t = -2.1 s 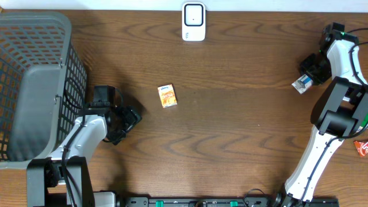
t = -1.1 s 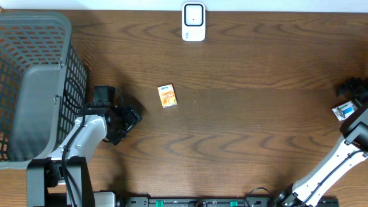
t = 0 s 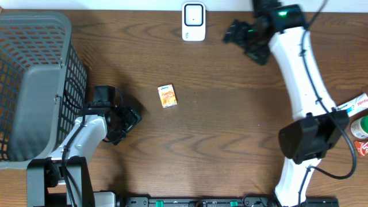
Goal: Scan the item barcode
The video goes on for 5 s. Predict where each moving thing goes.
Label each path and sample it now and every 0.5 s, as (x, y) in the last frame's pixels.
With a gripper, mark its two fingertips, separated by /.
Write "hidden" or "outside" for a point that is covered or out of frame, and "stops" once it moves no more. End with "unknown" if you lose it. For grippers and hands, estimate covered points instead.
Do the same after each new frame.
orange tissue packet: (167, 96) (167, 96) (167, 96) (167, 96) (167, 96) (167, 95) (168, 95) (168, 95) (167, 96) (166, 98) (174, 104)
robot's right gripper: (221, 42)/(245, 58) (178, 61)/(195, 84) (161, 84)/(171, 105) (162, 89)/(170, 110) (162, 87)/(169, 107) (160, 84)/(169, 105) (167, 79)/(178, 101) (166, 81)/(178, 102) (162, 91)/(173, 107) (161, 93)/(172, 105) (169, 101)/(181, 112)

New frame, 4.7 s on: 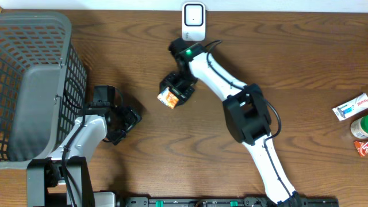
orange tissue packet: (168, 98) (177, 107) (171, 104) (170, 106) (171, 113) stops
robot's right gripper: (163, 95)/(175, 106) (168, 104)/(181, 116) (164, 98)/(175, 112) (161, 94)/(172, 110) (175, 83)/(187, 101) (174, 108)/(197, 116) (166, 105)/(189, 117) (165, 105)/(188, 118) (165, 100)/(189, 113) (165, 103)/(186, 116) (162, 111)/(183, 123)

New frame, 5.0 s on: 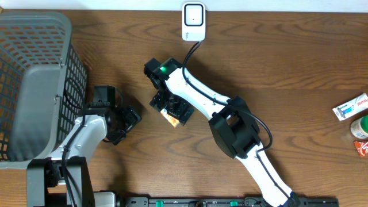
orange tissue packet: (173, 114) (172, 117) (174, 119) (183, 106) (190, 74) hidden hidden (200, 15) (204, 24) hidden (327, 73)
robot's right gripper: (162, 111)/(183, 123) (162, 116)/(175, 124) (167, 122)/(179, 127) (176, 104)/(189, 107) (183, 74)/(196, 75) (181, 35)/(197, 34) (184, 10)/(202, 11) (187, 18)/(204, 18) (196, 31)/(213, 29) (256, 46)/(276, 50) (329, 73)/(345, 85)

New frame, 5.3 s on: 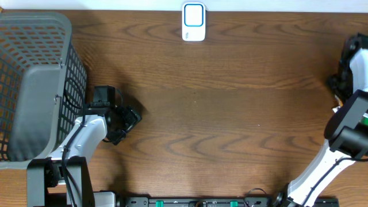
orange tissue packet: (342, 100) (334, 108) stops
robot's left gripper: (123, 136)/(138, 121) (123, 136)/(138, 121) (119, 130)/(134, 115) (116, 120)/(131, 106) (99, 51)/(121, 43) (42, 37)/(82, 35) (24, 97)/(78, 105) (3, 168)/(67, 175) (3, 196)/(67, 194) (24, 206)/(80, 205) (26, 194)/(81, 193)
robot's right gripper: (338, 93)/(351, 108) (360, 76)/outside outside outside outside outside outside outside outside outside outside

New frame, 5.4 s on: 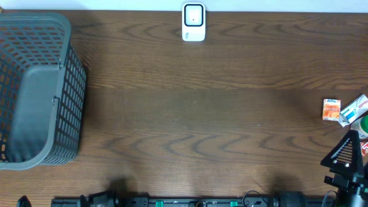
robot's left gripper: (25, 195)/(80, 195) (18, 189)/(75, 188) (26, 163)/(79, 164) (70, 116)/(105, 119) (97, 112)/(124, 116) (98, 117)/(121, 116) (96, 120)/(117, 115) stops
robot's right gripper: (356, 130)/outside (351, 134)/outside (306, 107)/(321, 115) (287, 111)/(302, 123) (284, 111)/(302, 123) (284, 111)/(302, 123) (284, 112)/(302, 123) (284, 111)/(302, 123) (285, 111)/(303, 122) (275, 114)/(304, 119) (273, 115)/(304, 119)

